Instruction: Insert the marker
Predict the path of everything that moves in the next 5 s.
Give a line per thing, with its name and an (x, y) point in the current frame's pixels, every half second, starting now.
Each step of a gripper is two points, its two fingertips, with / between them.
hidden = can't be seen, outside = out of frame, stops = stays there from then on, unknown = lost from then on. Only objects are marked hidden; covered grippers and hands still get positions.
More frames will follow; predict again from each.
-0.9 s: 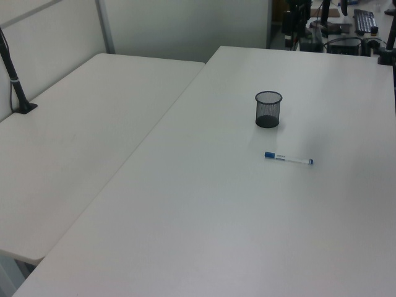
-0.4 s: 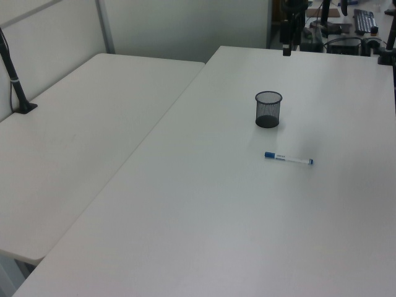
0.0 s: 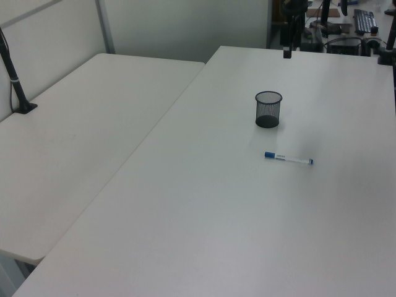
white marker with blue cap: (289, 158) (289, 158) (289, 158) (289, 158) (289, 158) (289, 158) (285, 152) (270, 99) (262, 68) (261, 75) (262, 87)
gripper: (297, 48)/(287, 58) (288, 89)/(283, 103) (288, 127)/(286, 140) (281, 145)/(280, 153) (273, 152)/(271, 160) (272, 155)/(271, 158) (269, 150)/(268, 154) (257, 89)/(255, 91) (252, 56)/(250, 57) (253, 62)/(250, 63) (257, 77)/(255, 79)

